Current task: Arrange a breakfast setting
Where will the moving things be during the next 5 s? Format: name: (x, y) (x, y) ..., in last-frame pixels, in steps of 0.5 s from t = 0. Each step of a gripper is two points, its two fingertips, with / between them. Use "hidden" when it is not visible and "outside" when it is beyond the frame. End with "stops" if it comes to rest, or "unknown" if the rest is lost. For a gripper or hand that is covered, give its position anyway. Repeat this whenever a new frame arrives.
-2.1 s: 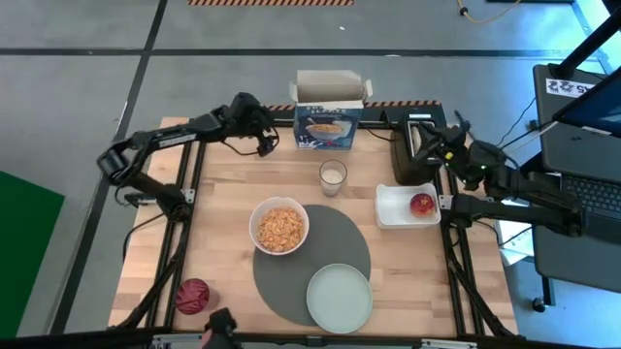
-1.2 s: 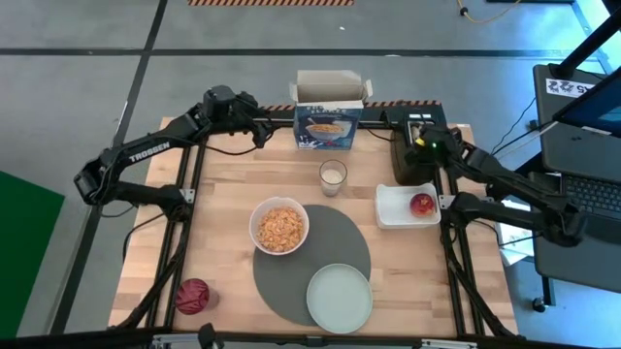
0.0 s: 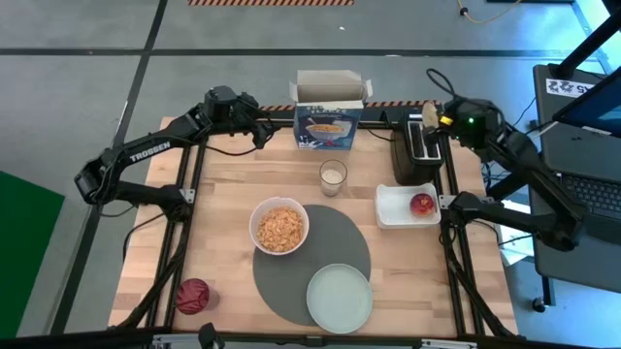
bagel half: (430, 116) (409, 136) (380, 179) (360, 237) (350, 293) (347, 314) stops
robot's right gripper: (438, 111)/(438, 111) (416, 126)/(416, 126) (388, 169)/(388, 169) (362, 230)/(362, 230) (352, 287)/(352, 287) (347, 304)/(347, 304) (351, 303)/(352, 302) (351, 301)/(354, 296) (338, 286)/(339, 280) (341, 284)/(340, 278) (329, 288)/(328, 282)

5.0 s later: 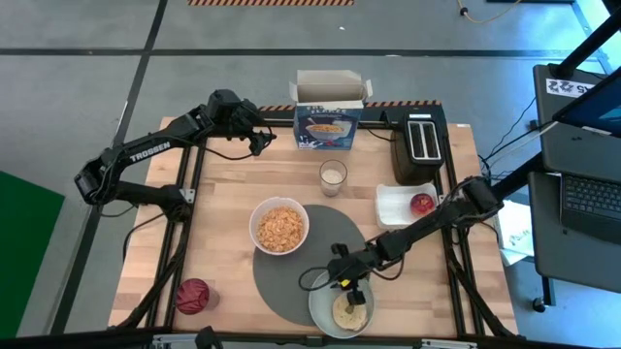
red apple: (422, 205) (422, 205) (422, 205) hidden hidden (422, 205) (422, 205) (422, 205) (421, 205) (419, 204) (410, 198)
robot's right gripper: (330, 288)/(329, 283) (327, 278)/(326, 272) (328, 277)/(326, 272) (356, 222)/(357, 216) (412, 202)/(427, 186) (420, 211)/(427, 192) (420, 207)/(428, 186) (420, 212)/(427, 192) (423, 215)/(426, 195) (418, 213)/(421, 196) (411, 206)/(414, 188)

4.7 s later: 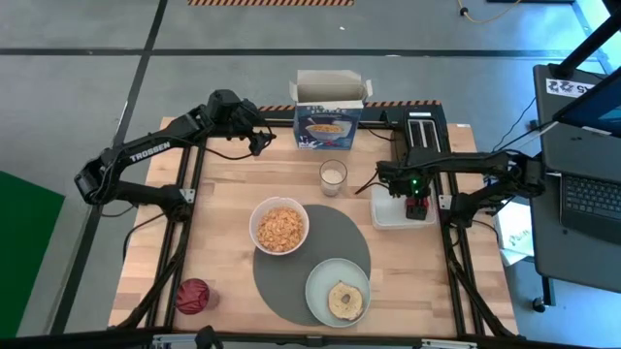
red apple: (417, 204) (404, 193) (367, 199) (347, 227) (327, 255) (328, 272) stops
robot's left gripper: (267, 121)/(276, 135) (267, 121)/(276, 135) (267, 122)/(276, 135) (267, 123)/(275, 137) (265, 126)/(274, 139) (258, 130)/(267, 144) stops
robot's right gripper: (418, 212)/(420, 193) (407, 202)/(410, 183) (375, 208)/(376, 190) (353, 249)/(345, 229) (338, 260)/(330, 239) (333, 281)/(328, 259) (338, 284)/(334, 262) (338, 286)/(333, 264) (336, 288)/(330, 261) (344, 286)/(339, 261) (347, 264)/(346, 238)

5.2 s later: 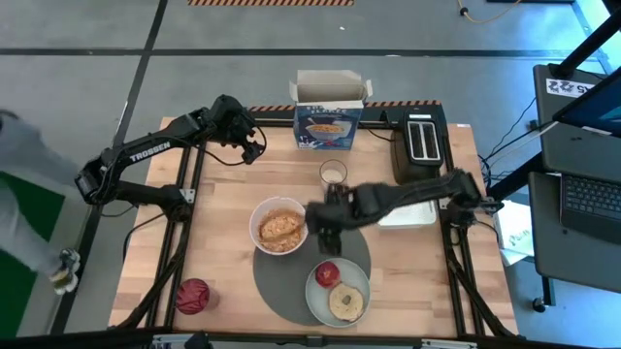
robot's left gripper: (257, 133)/(265, 147) (248, 177)/(251, 183) (206, 198)/(215, 200) (223, 240)/(233, 242) (155, 302)/(175, 311) (161, 308)/(178, 319) (167, 308)/(184, 319) (172, 309)/(184, 317) (172, 310)/(183, 316) (170, 310)/(181, 317) (176, 311)/(182, 315)
robot's right gripper: (320, 236)/(325, 210) (315, 192)/(312, 174) (320, 164)/(313, 148) (330, 186)/(319, 173) (331, 177)/(324, 161) (326, 178)/(320, 161) (327, 187)/(320, 171) stops

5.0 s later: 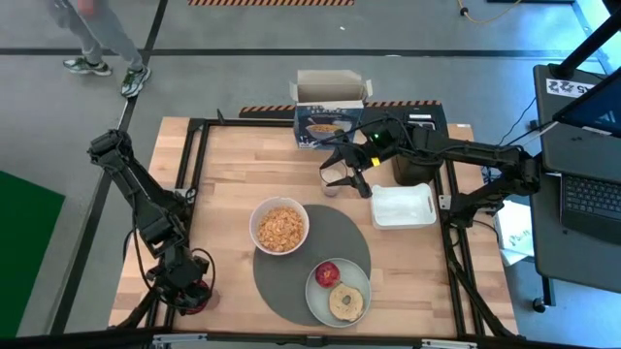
dark red cup: (195, 297) (195, 297) (198, 304) (200, 311) (202, 316) (202, 316) (202, 316) (203, 317) stops
robot's left gripper: (176, 311)/(182, 315) (175, 311)/(180, 315) (176, 312)/(179, 314) (179, 313)/(179, 313) (174, 307)/(174, 307) (181, 302)/(184, 304) (182, 302)/(191, 308) (184, 304)/(190, 308) (186, 305)/(190, 307) (189, 308)/(193, 310) (191, 308)/(191, 308)

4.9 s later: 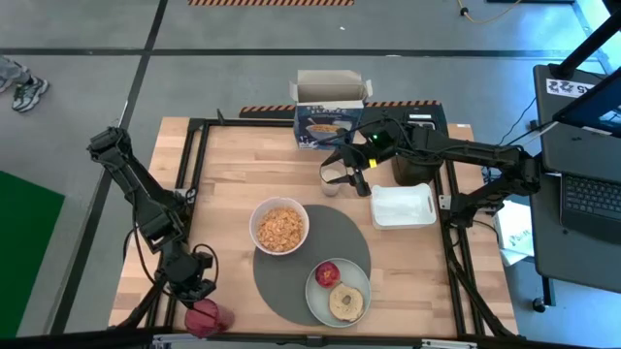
copper spoon: (203, 313) (201, 315) (196, 305) (194, 303) (192, 303) (203, 269) (267, 187) (275, 127) (299, 100) (309, 95) (311, 95)
robot's left gripper: (190, 308)/(191, 308) (188, 309)/(188, 309) (183, 299)/(183, 299) (177, 295)/(177, 295) (166, 291)/(166, 291) (178, 269)/(178, 269) (237, 203)/(237, 203) (256, 153)/(256, 153) (268, 118)/(268, 118) (288, 114)/(288, 114) (292, 119)/(292, 119)
robot's right gripper: (327, 182)/(322, 166) (327, 182)/(322, 166) (327, 182)/(322, 166) (327, 182)/(322, 166) (326, 179)/(321, 163) (325, 181)/(320, 165) (314, 165)/(311, 147) (310, 140)/(309, 124) (307, 111)/(304, 101) (307, 99)/(307, 90) (306, 97)/(305, 94)

